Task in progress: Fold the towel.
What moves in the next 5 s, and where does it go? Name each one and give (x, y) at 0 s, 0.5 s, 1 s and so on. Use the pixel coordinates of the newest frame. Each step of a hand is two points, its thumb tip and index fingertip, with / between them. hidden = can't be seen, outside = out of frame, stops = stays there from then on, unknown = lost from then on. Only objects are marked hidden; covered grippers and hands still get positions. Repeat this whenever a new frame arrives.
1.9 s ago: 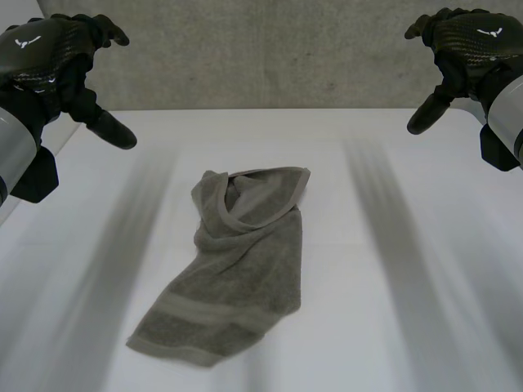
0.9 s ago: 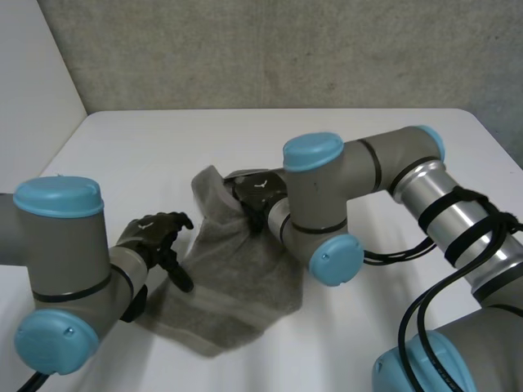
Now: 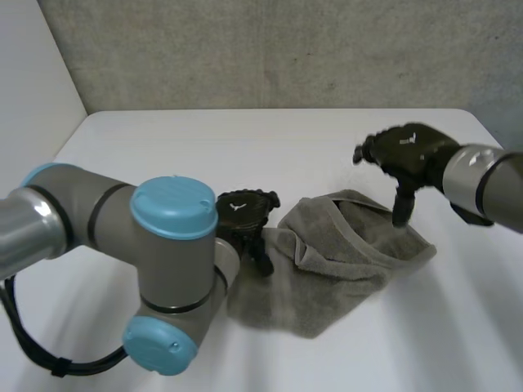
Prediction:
gray towel: (321, 262) (320, 262) (241, 69) (271, 159) (287, 207) (287, 210) (282, 203) (281, 198) (278, 179) (252, 119) (253, 180)
left hand: (268, 273)/(277, 205) (275, 268)/(287, 231) outside (158, 216)/(163, 190) (148, 226)/(157, 199) (137, 222)/(147, 194) (129, 206)/(138, 174) (103, 178)/(115, 144) (93, 85)/(105, 60) (106, 65)/(112, 43) (120, 192)/(127, 166)
right hand: (399, 224)/(355, 160) (324, 234)/(301, 198) outside (373, 217)/(345, 196) (408, 226)/(367, 183) (435, 217)/(390, 164) (441, 195)/(404, 148) (464, 164)/(432, 127) (436, 115)/(409, 89) (386, 98)/(363, 79) (399, 190)/(378, 178)

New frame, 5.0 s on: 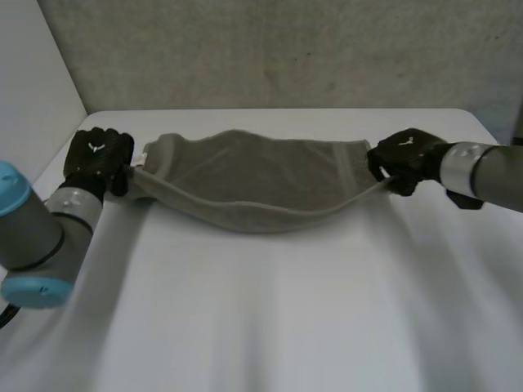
gray towel: (253, 180) (270, 216) (276, 211) (268, 217) (268, 217) (311, 220) (261, 228) stops
left hand: (120, 192)/(127, 166) (97, 198)/(119, 159) (156, 185)/(168, 161) (152, 184)/(170, 118) (141, 212)/(158, 127) (144, 216)/(154, 128) (140, 206)/(149, 119) (159, 211)/(173, 126) (198, 221)/(219, 153) (199, 256)/(228, 214) (196, 258)/(221, 217)
right hand: (399, 190)/(378, 178) (467, 189)/(437, 165) (407, 169)/(388, 149) (397, 187)/(369, 139) (415, 251)/(395, 224) (485, 217)/(468, 192) (225, 220)/(201, 189) (304, 255)/(274, 215) (350, 273)/(315, 229) (348, 273)/(315, 229) (340, 274)/(314, 236)

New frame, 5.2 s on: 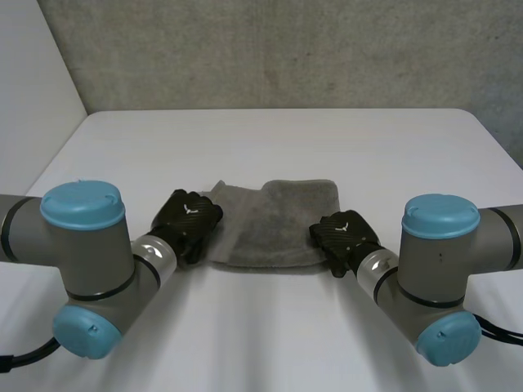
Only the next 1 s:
gray towel: (261, 225) (292, 244) (260, 246)
left hand: (195, 259)/(219, 218) (202, 234)/(226, 164) (196, 217)/(216, 146)
right hand: (337, 274)/(314, 238) (357, 234)/(333, 202) (253, 279)/(229, 243)

